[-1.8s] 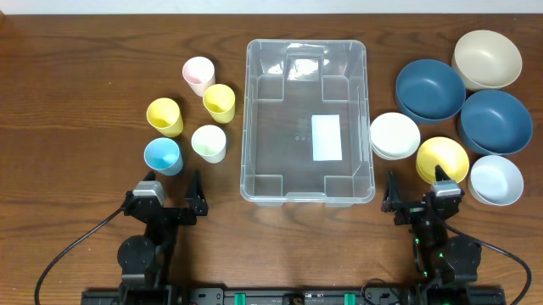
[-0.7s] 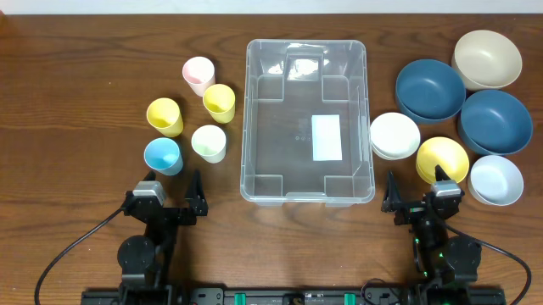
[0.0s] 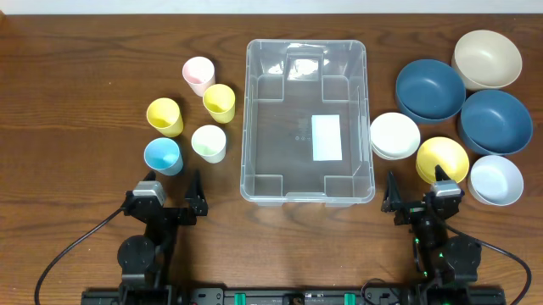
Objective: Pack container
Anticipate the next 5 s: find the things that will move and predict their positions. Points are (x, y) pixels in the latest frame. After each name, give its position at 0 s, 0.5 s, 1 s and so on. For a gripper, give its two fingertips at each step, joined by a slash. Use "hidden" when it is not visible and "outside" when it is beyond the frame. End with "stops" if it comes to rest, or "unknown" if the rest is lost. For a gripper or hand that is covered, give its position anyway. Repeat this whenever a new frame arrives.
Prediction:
small pale gray bowl: (495, 180) (495, 180) (495, 180) (495, 180) (495, 180) (495, 180) (495, 180) (498, 184) (504, 192) (510, 200) (519, 193)
robot's right gripper: (389, 173)/(435, 168) (390, 171)/(432, 169) (376, 179)/(414, 163) (389, 158)/(434, 150) (460, 130)/(487, 166) (467, 152)/(481, 190) (503, 177)/(505, 221) (494, 188)/(498, 228) (494, 204)/(497, 230) (505, 228)/(506, 230) (505, 229)/(505, 229)

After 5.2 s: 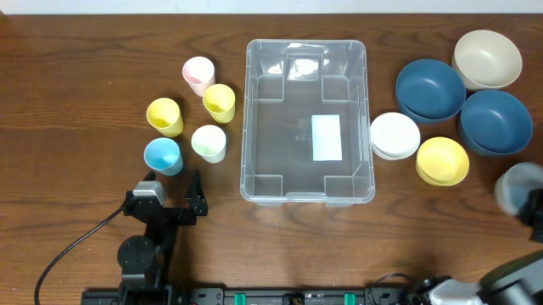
small pale gray bowl: (523, 189) (509, 137) (390, 107) (295, 140) (305, 139) stops
small yellow bowl: (442, 161) (442, 161) (442, 161) (442, 161) (442, 161) (442, 161) (442, 161) (440, 160) (442, 151) (466, 118) (331, 93)
robot's right gripper: (516, 218)/(516, 218) (541, 168)/(541, 168) (391, 89)/(392, 90) (315, 109)/(318, 109) (325, 108)/(353, 112) (462, 130)/(487, 160) (436, 156)/(456, 183) (440, 168)/(452, 189) (446, 181)/(446, 181) (471, 142)/(471, 142) (351, 92)/(353, 93)

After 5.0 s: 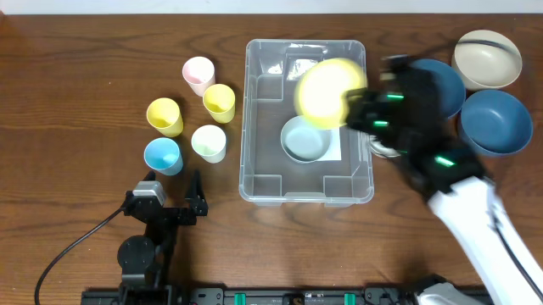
small yellow bowl: (331, 93) (298, 108) (298, 113) (299, 119) (300, 123) (300, 126) stops
robot's right gripper: (351, 92)/(353, 93) (316, 111)/(318, 112) (316, 119)/(321, 121) (318, 124)/(324, 126) (324, 130)/(324, 130) (322, 132)/(325, 133) (307, 126)/(337, 134) (403, 69)/(446, 97) (397, 124)/(429, 149) (391, 140)/(416, 164) (392, 147)/(407, 162)

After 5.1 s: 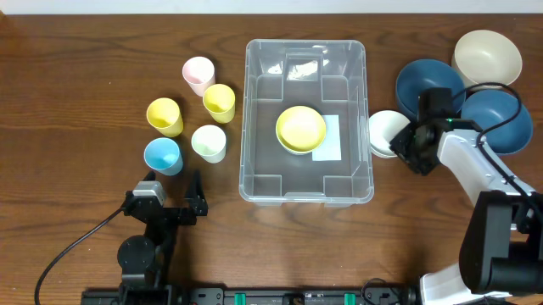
small white bowl: (391, 134) (392, 138) (391, 144) (401, 140) (417, 100) (318, 103) (303, 109) (301, 120) (300, 123) (301, 128) (306, 135)
robot's right gripper: (396, 149)/(408, 161) (405, 156)/(409, 159) (406, 161)/(406, 161) (412, 165)/(412, 165) (437, 106)/(437, 106) (338, 105)/(338, 105) (322, 114)/(322, 114) (321, 126)/(321, 126) (320, 128)/(322, 129) (321, 135)/(322, 135) (321, 142)/(324, 143)

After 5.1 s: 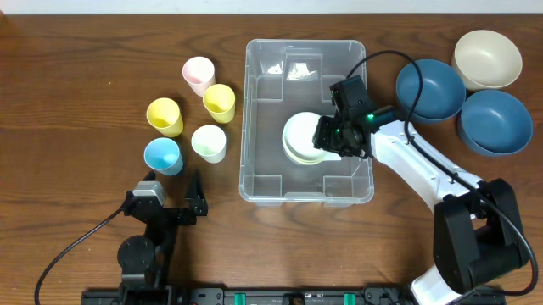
large dark blue bowl: (495, 123) (495, 123) (495, 123) (495, 123) (495, 123) (495, 123) (498, 128) (506, 135) (491, 99) (442, 15) (362, 32)
robot's right gripper: (314, 140)/(329, 144) (304, 130)/(327, 134) (320, 80)/(365, 86) (454, 90)/(487, 125) (497, 125)/(512, 165) (492, 133)/(506, 171) (496, 147)/(506, 174) (520, 167)/(520, 167) (540, 139)/(540, 139) (467, 31)/(467, 31) (355, 40)/(355, 40)

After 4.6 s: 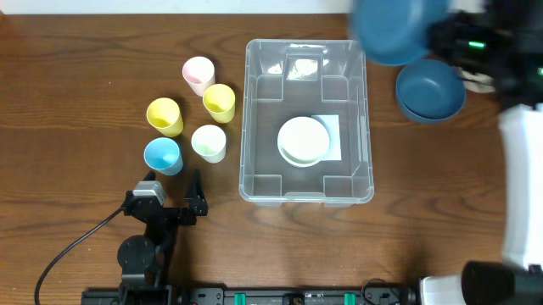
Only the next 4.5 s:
large dark blue bowl: (400, 19) (353, 35) (314, 50) (310, 64) (310, 81) (308, 90) (306, 94) stops
robot's right gripper: (431, 27)/(431, 27) (351, 46)/(351, 46) (347, 63)/(347, 63) (341, 78)/(341, 78) (340, 93)/(340, 93) (339, 97)/(339, 97) (326, 96)/(341, 102) (325, 50)/(365, 63) (464, 62)/(499, 96) (436, 103)/(463, 128)

